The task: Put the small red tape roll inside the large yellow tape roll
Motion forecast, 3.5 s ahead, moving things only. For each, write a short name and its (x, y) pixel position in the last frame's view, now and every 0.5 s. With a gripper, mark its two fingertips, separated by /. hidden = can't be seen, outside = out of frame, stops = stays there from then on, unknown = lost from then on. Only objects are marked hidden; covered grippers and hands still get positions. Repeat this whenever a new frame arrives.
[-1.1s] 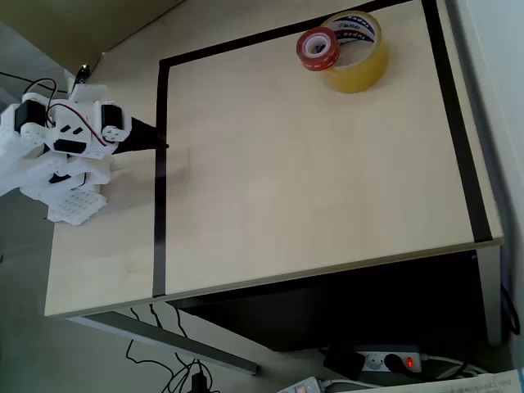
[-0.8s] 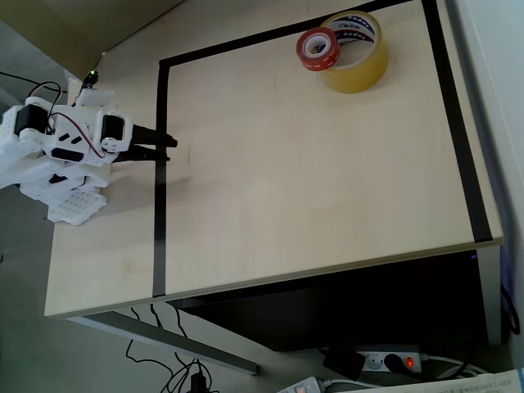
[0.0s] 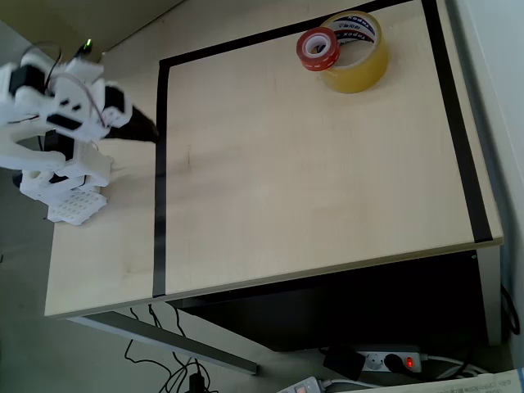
small red tape roll: (318, 49) (318, 49) (318, 49) (325, 49) (355, 49) (357, 54) stops
gripper: (158, 137)/(158, 137) (220, 88)/(220, 88) (271, 101)/(271, 101) (300, 71)/(300, 71) (314, 55)/(314, 55) (262, 106)/(262, 106) (184, 113)/(184, 113) (169, 156)/(169, 156)

